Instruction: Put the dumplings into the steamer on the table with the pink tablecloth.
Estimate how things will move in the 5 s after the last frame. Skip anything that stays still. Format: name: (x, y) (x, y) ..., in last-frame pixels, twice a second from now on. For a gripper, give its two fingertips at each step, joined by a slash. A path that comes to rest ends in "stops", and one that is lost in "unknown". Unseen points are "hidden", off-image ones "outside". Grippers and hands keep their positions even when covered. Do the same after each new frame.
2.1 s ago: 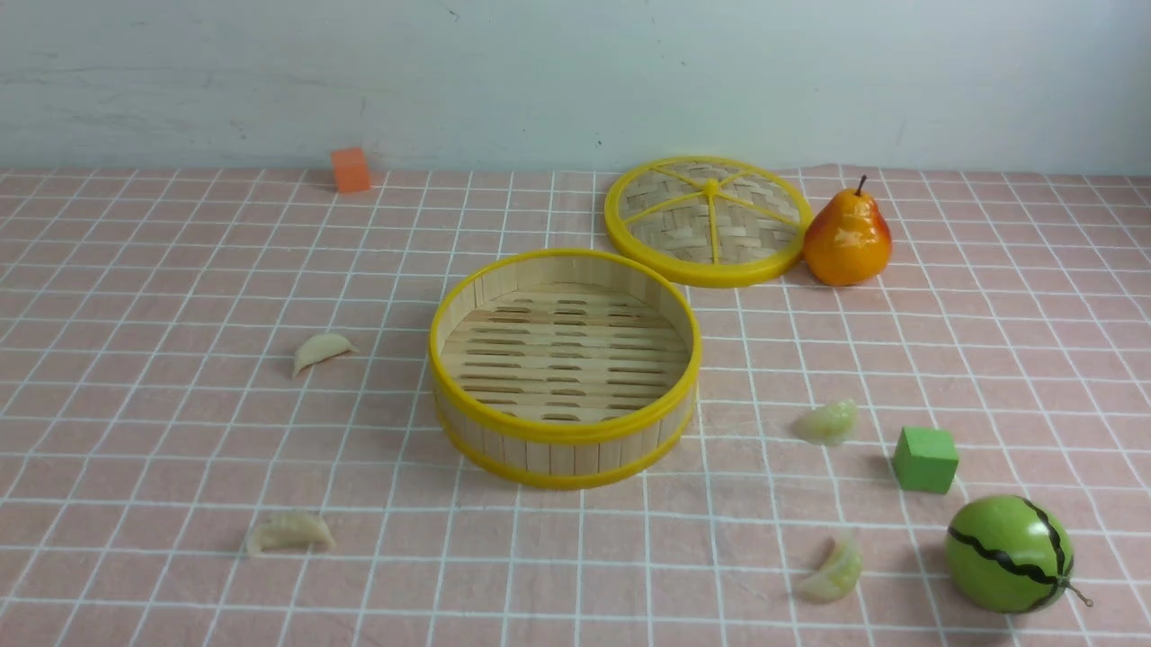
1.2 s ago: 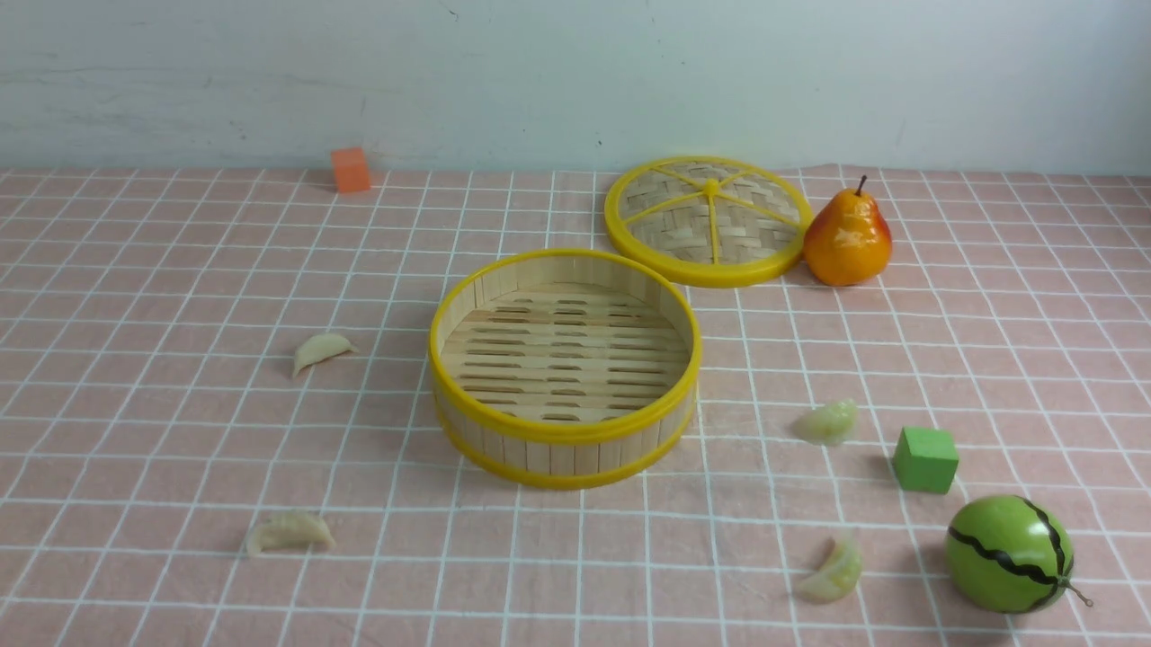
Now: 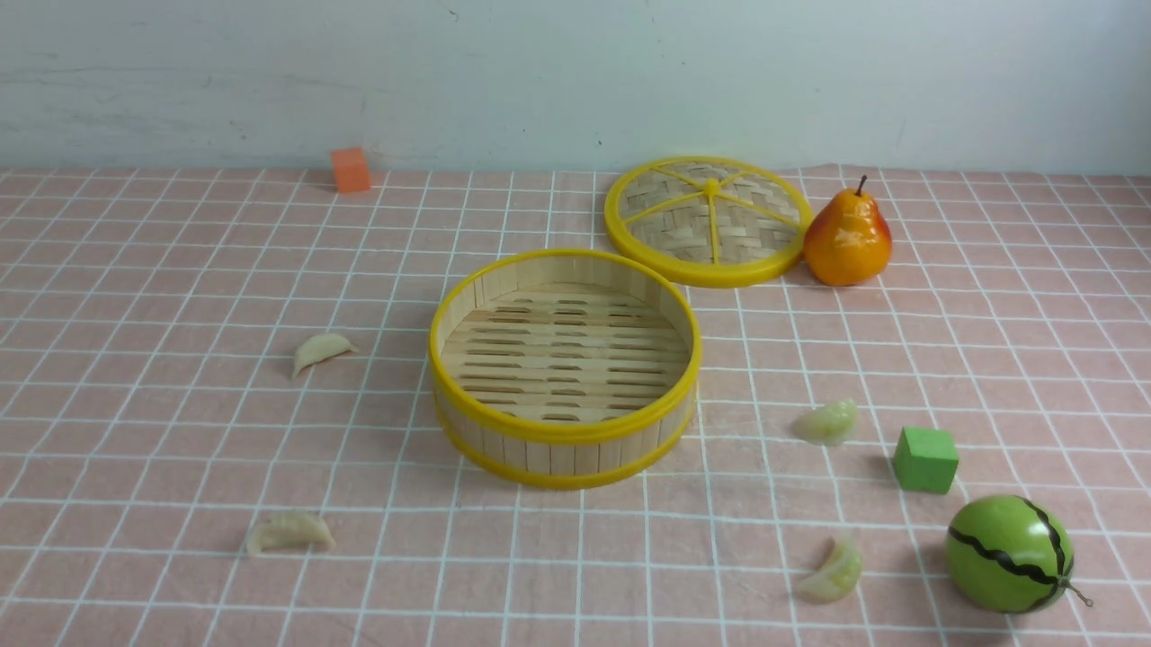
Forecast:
white dumpling: (322, 350) (322, 350) (322, 350) (322, 350) (322, 350) (319, 352) (336, 310) (479, 304) (541, 326) stops
robot's left gripper: outside outside/(17, 622) outside (131, 300)/(131, 300) (283, 260)/(284, 259) (306, 335)/(354, 346) (320, 323)/(346, 328) (533, 294)/(559, 301) (468, 225)/(534, 243) (255, 336)/(334, 343) (265, 523)/(334, 504)
robot's right gripper: outside outside outside outside (1024, 548)/(1026, 547) (1015, 547)/(1018, 546) (1011, 545)/(1015, 543) (990, 539)/(994, 537) (969, 542)/(973, 541) (956, 546)/(961, 545) (928, 566)/(933, 565)

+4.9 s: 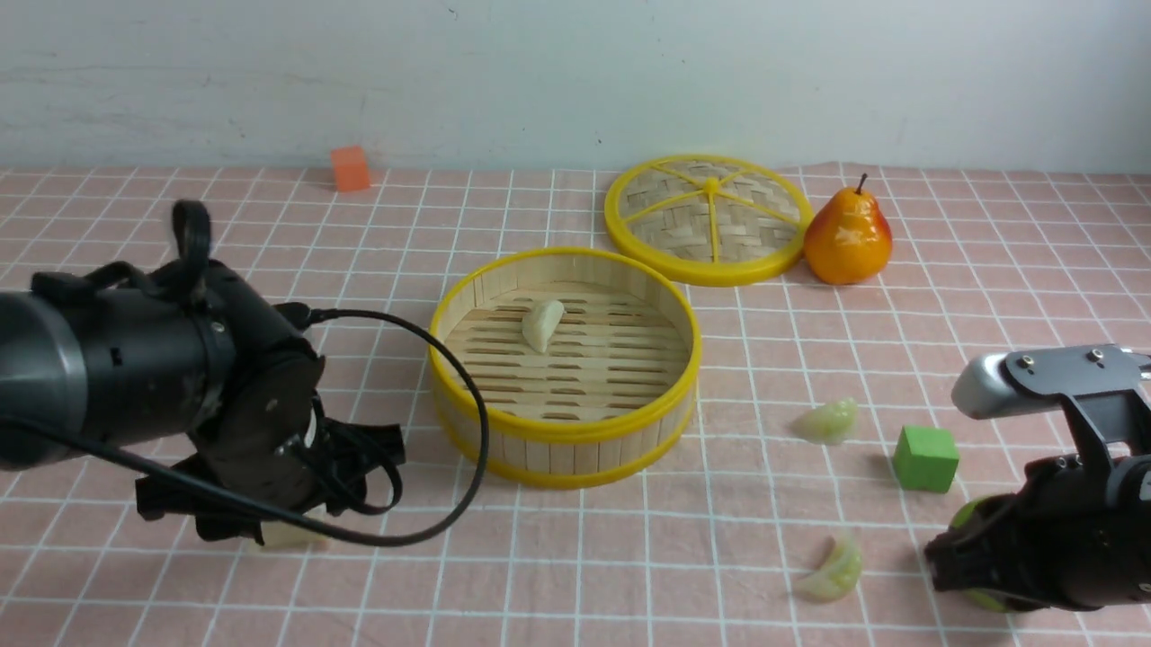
white dumpling: (290, 532) (290, 532) hidden hidden hidden hidden (554, 399) stops
pale green dumpling: (827, 422) (827, 422) (827, 422) (827, 422) (827, 422) (827, 422) (827, 422) (820, 404) (811, 382) (700, 291) (622, 332)
robot's left gripper: (260, 518)/(332, 503) (275, 530)/(329, 517) (302, 475)/(338, 471) (503, 348)/(532, 355) (514, 363)/(574, 396) (298, 101)/(328, 106) outside outside outside outside outside
robot's right gripper: (934, 563)/(940, 562) (911, 570)/(917, 568) (903, 568)/(910, 566) (901, 565)/(908, 563) (899, 569)/(908, 566) (857, 473)/(901, 456) (793, 382)/(856, 382) (793, 427)/(829, 430) (789, 441)/(809, 438) (660, 261)/(680, 257) (588, 309)/(610, 297)

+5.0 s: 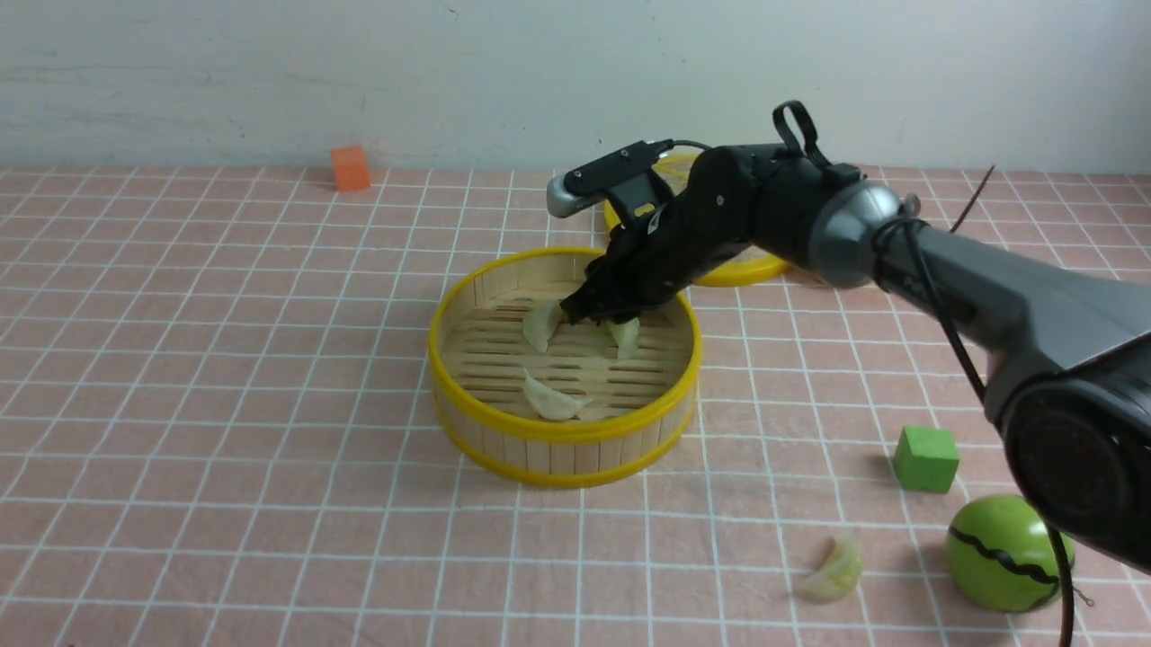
pale green dumpling: (834, 571) (834, 571) (834, 571) (849, 588) (806, 472) (654, 361) (617, 348) (614, 357) (612, 365) stops
green toy watermelon: (1009, 554) (1009, 554) (1010, 554) (1016, 552) (1031, 553) (1054, 568) (1057, 570) (1054, 568) stops
robot's right gripper: (588, 309)/(610, 297) (698, 302)/(771, 267) (832, 536)/(904, 528) (822, 564)/(858, 563) (806, 486)/(833, 480) (604, 296)/(624, 290) (605, 373)/(644, 357) (835, 17)/(843, 15) (1125, 423)/(1125, 423) outside outside

